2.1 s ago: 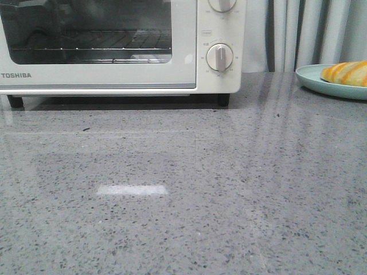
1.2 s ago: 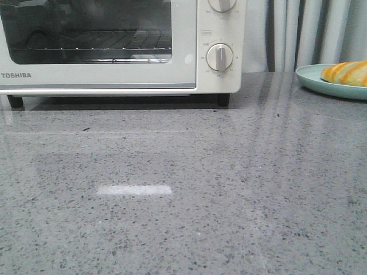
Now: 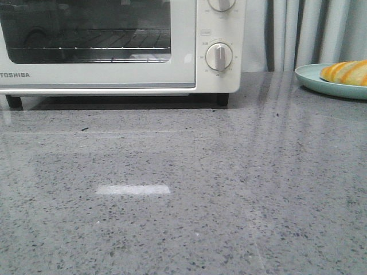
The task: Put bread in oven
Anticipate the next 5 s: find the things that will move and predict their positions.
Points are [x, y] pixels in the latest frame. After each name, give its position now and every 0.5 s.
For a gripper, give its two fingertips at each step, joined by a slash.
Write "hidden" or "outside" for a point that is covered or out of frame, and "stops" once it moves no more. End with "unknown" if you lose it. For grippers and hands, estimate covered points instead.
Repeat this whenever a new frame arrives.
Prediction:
oven door with glass window: [96, 41] [96, 41] [96, 41] [96, 41] [95, 57] [94, 84] [92, 110] [92, 116] stops
left gripper: outside outside outside outside outside outside [36, 139]/[30, 156] [38, 131]/[32, 147] outside outside outside

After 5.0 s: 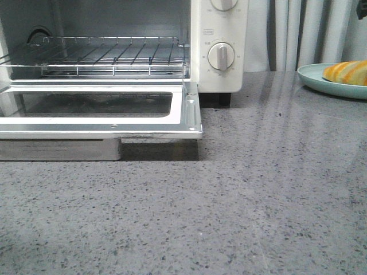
golden croissant bread: [354, 73] [354, 73] hidden hidden hidden hidden [79, 15] [82, 17] [85, 19] [88, 31] [89, 39]
right gripper: [358, 17]/[365, 15] [351, 37]/[360, 34] outside outside outside outside [95, 2]/[108, 5] [95, 6]/[110, 10] [96, 10]/[113, 14] [95, 19]/[128, 19] [95, 25]/[139, 21]

